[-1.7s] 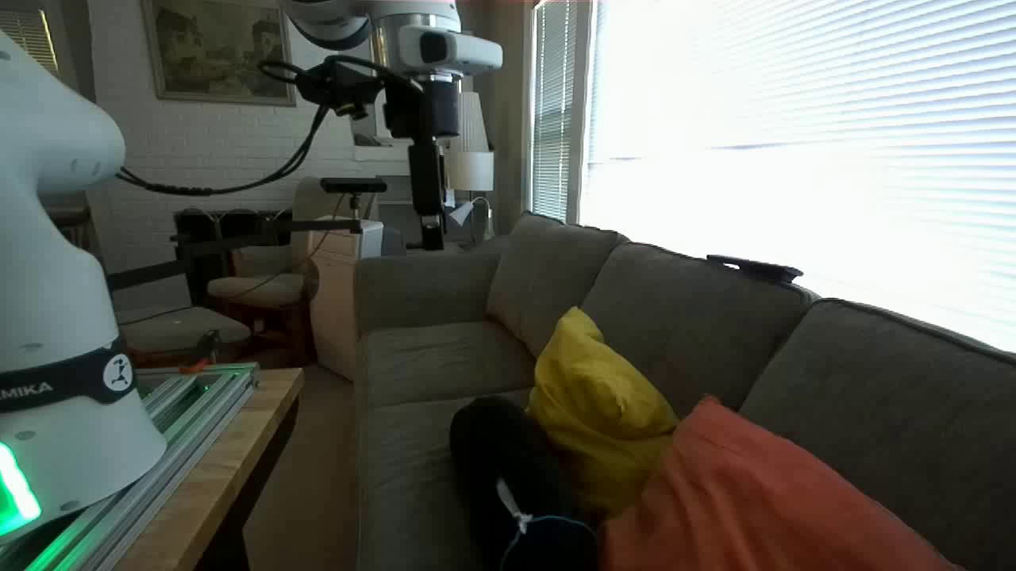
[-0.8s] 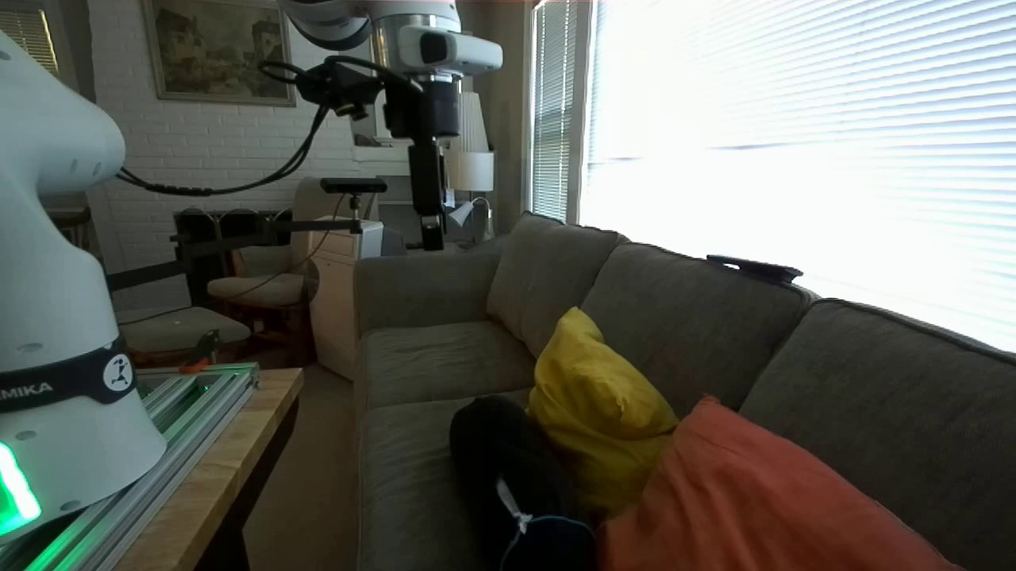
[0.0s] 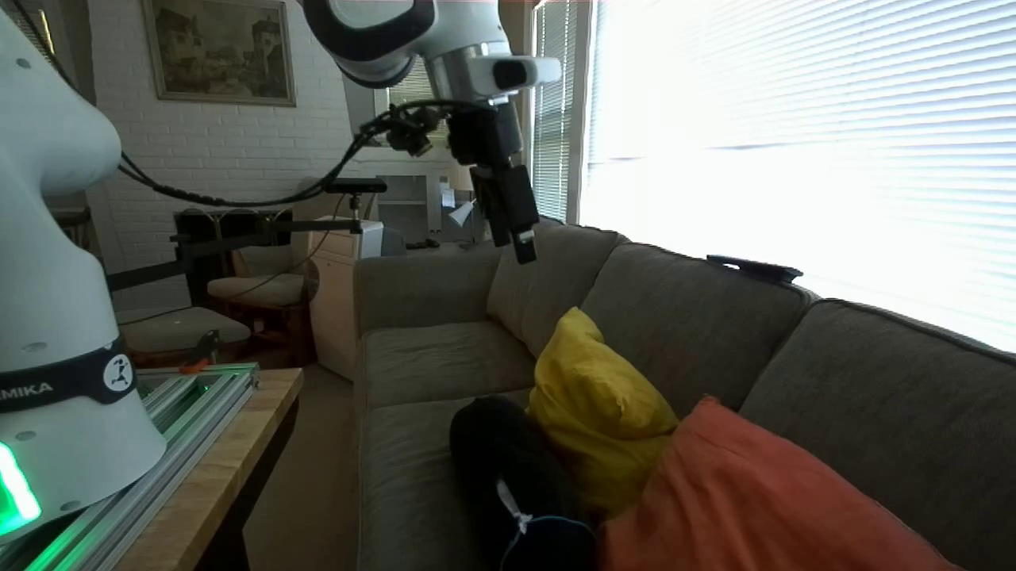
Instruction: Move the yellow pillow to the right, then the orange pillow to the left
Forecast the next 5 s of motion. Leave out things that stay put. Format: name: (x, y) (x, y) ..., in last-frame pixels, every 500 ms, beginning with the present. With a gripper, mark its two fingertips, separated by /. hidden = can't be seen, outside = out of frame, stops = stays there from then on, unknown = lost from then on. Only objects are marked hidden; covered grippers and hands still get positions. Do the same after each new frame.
gripper: (529, 261)/(506, 246) (579, 309)/(549, 290) (580, 310)/(549, 291) (605, 327)/(566, 308) (629, 351)/(581, 336) (634, 366)/(585, 351) (630, 377)/(577, 369) (639, 390)/(586, 389) (615, 407)/(576, 404) (599, 407)/(587, 406) (582, 375)/(581, 375)

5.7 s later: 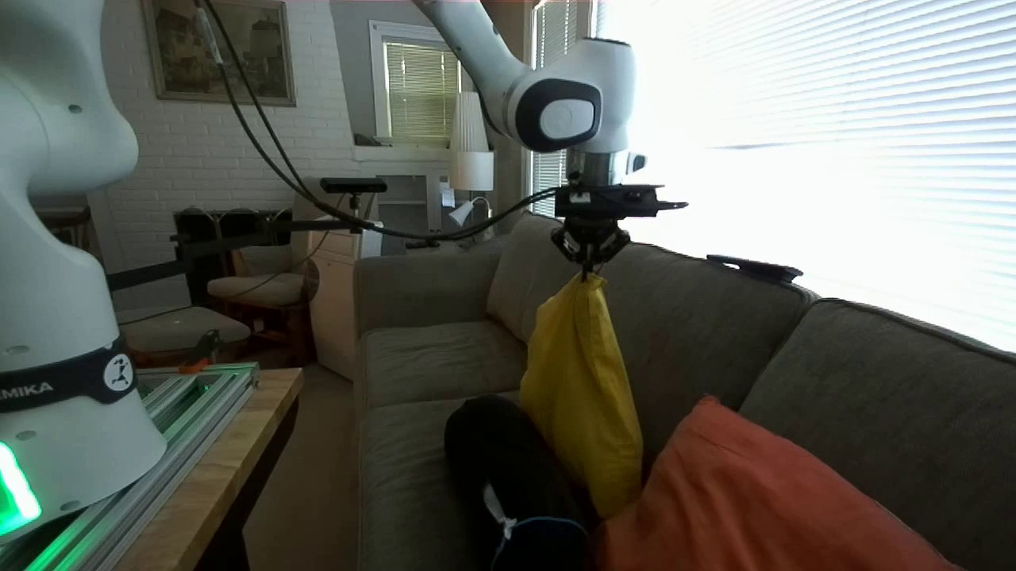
yellow pillow: (583, 397) (591, 350) (630, 340) (661, 355) (644, 383) (626, 411) (626, 445) (651, 485) (676, 526) (681, 542) (678, 542)
gripper: (589, 284)/(587, 284) (597, 214)/(596, 214) (666, 128)/(664, 128) (684, 124)/(682, 125) (688, 98)/(685, 99) (675, 111)/(672, 112) (626, 182)/(623, 182) (678, 268)/(674, 268) (792, 330)/(780, 329) (846, 340)/(773, 330) (775, 306)/(693, 302)

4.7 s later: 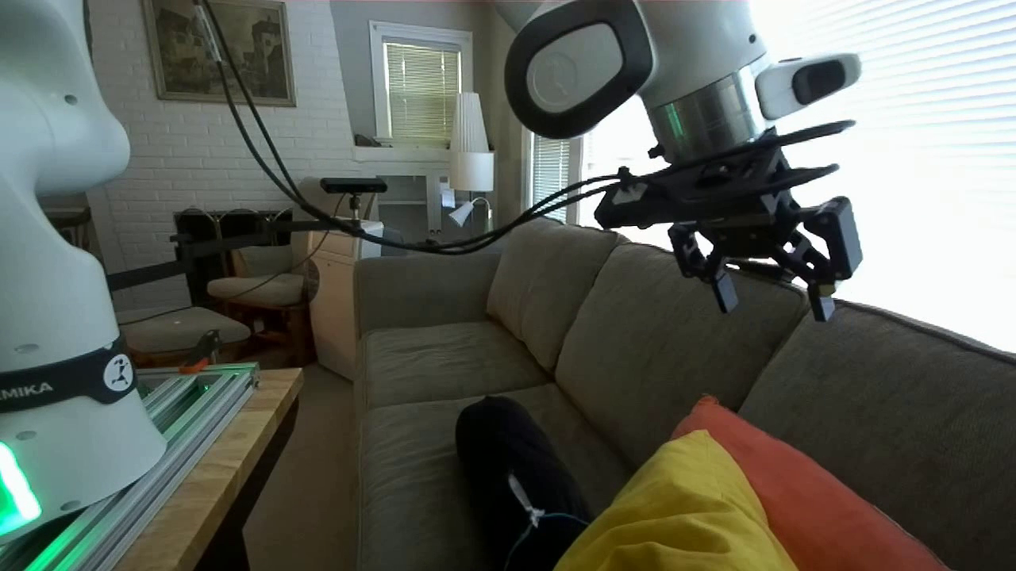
yellow pillow: (678, 542) (678, 542) (678, 542) (678, 542) (678, 542) (678, 542) (678, 542) (676, 541) (645, 539) (611, 537) (599, 540)
orange pillow: (751, 520) (751, 520) (751, 520) (751, 520) (751, 520) (751, 520) (754, 523) (759, 520) (739, 481) (718, 439) (680, 404)
gripper: (823, 317)/(736, 310) (779, 309)/(696, 304) (798, 335)/(716, 319) (805, 385)/(742, 353) (778, 416)/(741, 380) (785, 460)/(750, 421) (778, 475)/(758, 454) (765, 439)/(764, 439) (746, 392)/(746, 391) (711, 317)/(710, 316) (646, 264)/(645, 264)

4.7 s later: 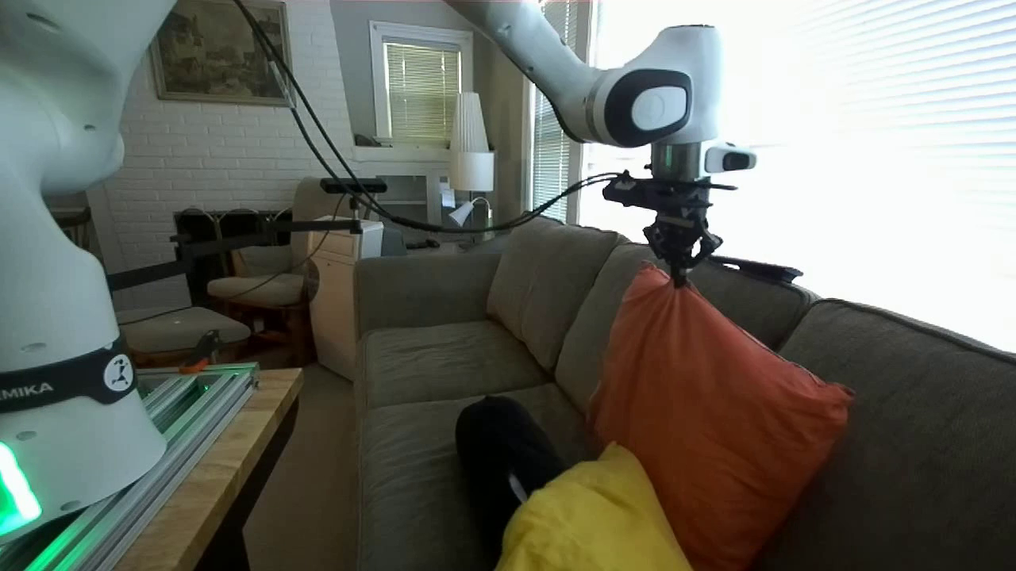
yellow pillow: (595, 536) (602, 544) (655, 553) (741, 564) (746, 568) (746, 568) (746, 568) (746, 568) (746, 569) (746, 569) (762, 564)
orange pillow: (708, 419) (654, 391) (623, 384) (624, 404) stops
gripper: (680, 286)/(679, 286) (627, 261)/(626, 260) (631, 283)/(630, 283) (652, 303)/(637, 297) (753, 334)/(704, 327) (833, 445)/(758, 429) (805, 546)/(732, 513) outside/(720, 544) outside outside (733, 542)/(732, 542)

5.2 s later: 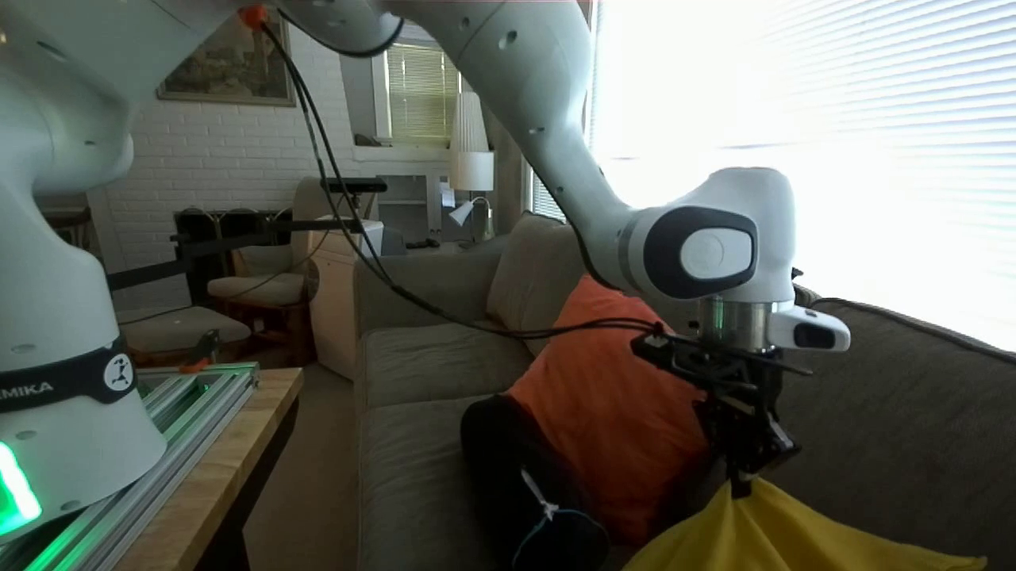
yellow pillow: (770, 561) (752, 524) (733, 487) (764, 484) (793, 492) (806, 498) (823, 499) (809, 507) (790, 515) (771, 523) (770, 523)
gripper: (739, 498)/(738, 497) (734, 397)/(733, 397) (740, 310)/(740, 310) (781, 308)/(780, 308) (796, 325)/(795, 325) (826, 342)/(825, 343) (872, 324)/(871, 325) (875, 373)/(874, 373) (850, 420)/(839, 424) (835, 401)/(786, 413) (785, 340)/(716, 345)

